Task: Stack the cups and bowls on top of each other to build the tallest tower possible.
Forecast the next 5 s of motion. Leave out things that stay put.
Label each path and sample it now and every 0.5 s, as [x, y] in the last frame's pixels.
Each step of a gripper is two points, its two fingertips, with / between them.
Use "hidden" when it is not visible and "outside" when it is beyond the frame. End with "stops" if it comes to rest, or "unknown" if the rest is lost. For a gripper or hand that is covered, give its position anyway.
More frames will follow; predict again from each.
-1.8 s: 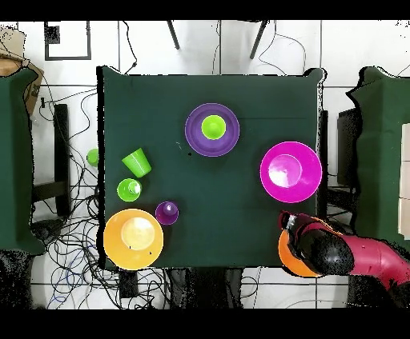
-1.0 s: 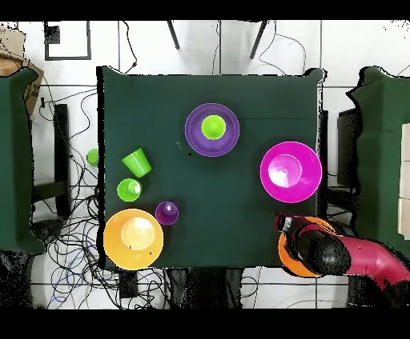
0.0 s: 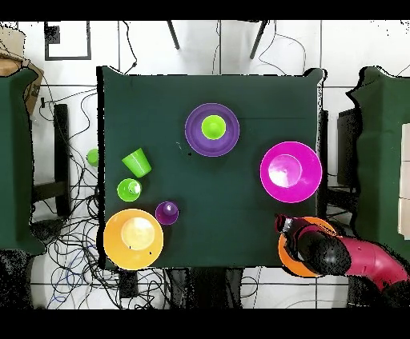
gripper: [280, 215]/[291, 219] [276, 216]/[287, 220] [272, 215]/[283, 219] [276, 216]/[287, 220] [292, 216]/[303, 220] [301, 222]/[311, 227] [305, 231]/[315, 237] [293, 235]/[302, 240] [285, 239]/[294, 243] [281, 242]/[289, 247] [289, 255]/[297, 261]

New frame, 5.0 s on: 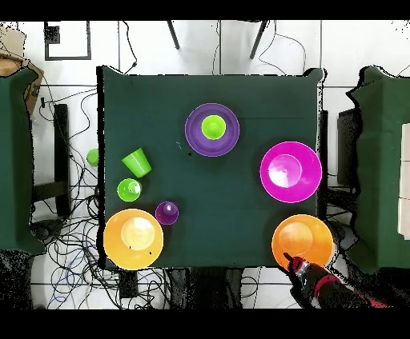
orange bowl: [303, 244] [303, 244] [303, 244] [299, 249] [294, 250] [289, 249] [284, 246] [278, 240] [262, 226] [235, 208] [219, 194]
gripper: [288, 254]/[296, 260] [286, 253]/[295, 258] [282, 253]/[292, 259] [274, 246]/[282, 251] [269, 239]/[276, 243] [269, 235]/[276, 240] [265, 232]/[272, 236] [260, 226]/[267, 230] [248, 216]/[256, 219] [219, 191]/[229, 193] [192, 173]/[202, 177]

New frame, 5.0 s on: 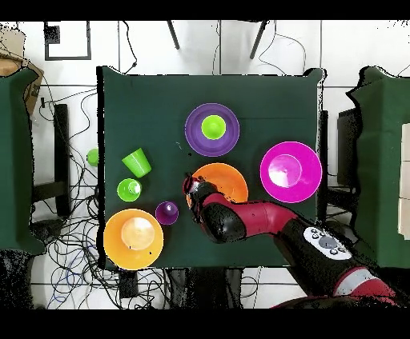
gripper: [190, 173]/[201, 176] [207, 176]/[217, 180] [225, 179]/[236, 184] [223, 178]/[235, 184] [207, 175]/[219, 182] [192, 181]/[204, 186] [189, 184]/[200, 190] [190, 184]/[201, 190] [191, 182]/[202, 188] [196, 173]/[207, 179] [202, 167]/[213, 173]

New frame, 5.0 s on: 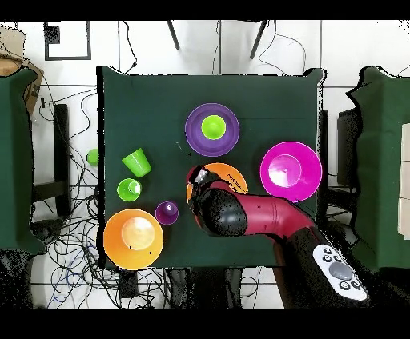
gripper: [202, 166]/[214, 172] [195, 161]/[207, 168] [184, 164]/[196, 170] [188, 170]/[199, 176] [187, 170]/[198, 177] [183, 171]/[194, 177] [183, 166]/[193, 172] [193, 160]/[203, 167] [204, 160]/[214, 167] [197, 166]/[207, 173] [179, 173]/[188, 179]

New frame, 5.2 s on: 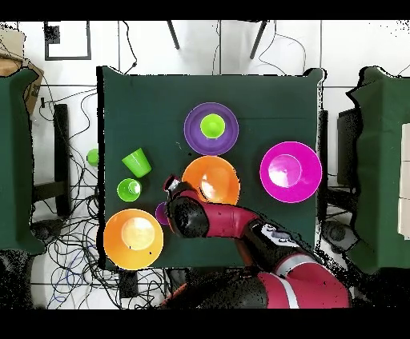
orange bowl: [211, 186] [202, 184] [203, 184] [205, 183] [205, 183] [204, 184] [206, 186] stops
gripper: [177, 175]/[186, 181] [176, 183]/[186, 189] [186, 191]/[195, 198] [192, 193]/[200, 199] [191, 198]/[191, 198] [186, 197]/[191, 200] [184, 195]/[194, 201] [181, 188]/[191, 194] [173, 179]/[183, 186] [180, 172]/[189, 179] [187, 166]/[196, 173]

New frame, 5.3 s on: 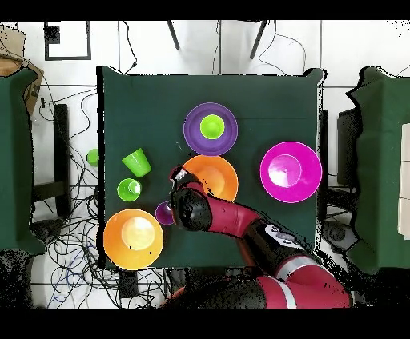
orange bowl: [208, 185] [206, 184] [205, 184] [204, 184] [200, 183] stops
gripper: [184, 165]/[193, 173] [173, 168]/[182, 175] [173, 168]/[182, 175] [175, 167]/[184, 174] [174, 166]/[183, 173] [174, 166]/[183, 172] [173, 166]/[182, 172] [174, 166]/[182, 172] [174, 166]/[183, 172] [175, 165]/[183, 171] [176, 164]/[186, 170]

